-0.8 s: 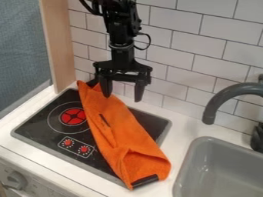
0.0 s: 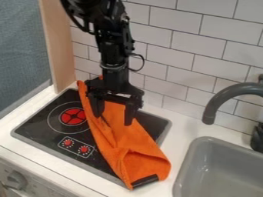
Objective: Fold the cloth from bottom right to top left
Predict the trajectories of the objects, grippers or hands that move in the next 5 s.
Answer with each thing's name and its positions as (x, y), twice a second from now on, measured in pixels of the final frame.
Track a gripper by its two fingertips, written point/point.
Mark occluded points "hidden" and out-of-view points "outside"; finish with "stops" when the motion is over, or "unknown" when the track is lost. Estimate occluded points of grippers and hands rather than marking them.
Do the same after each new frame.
orange cloth: (121, 132) (121, 132) (121, 132) (121, 132) (121, 132) (120, 132) (120, 132) (119, 130) (118, 127) (117, 123) (116, 118)
black robot gripper: (98, 117)/(128, 125) (124, 133)/(151, 151) (138, 156)/(163, 178) (144, 175)/(168, 195) (146, 180)/(165, 195) (148, 182)/(158, 192) (148, 183)/(152, 187) (143, 171)/(146, 174) (134, 151)/(138, 154) (125, 131)/(129, 133) (119, 116)/(124, 117)

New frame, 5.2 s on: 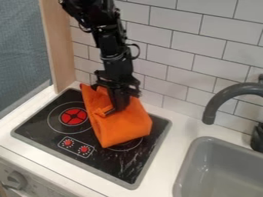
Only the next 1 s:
black robot gripper: (118, 110)/(122, 111) (112, 117)/(118, 117) (107, 121)/(116, 121)

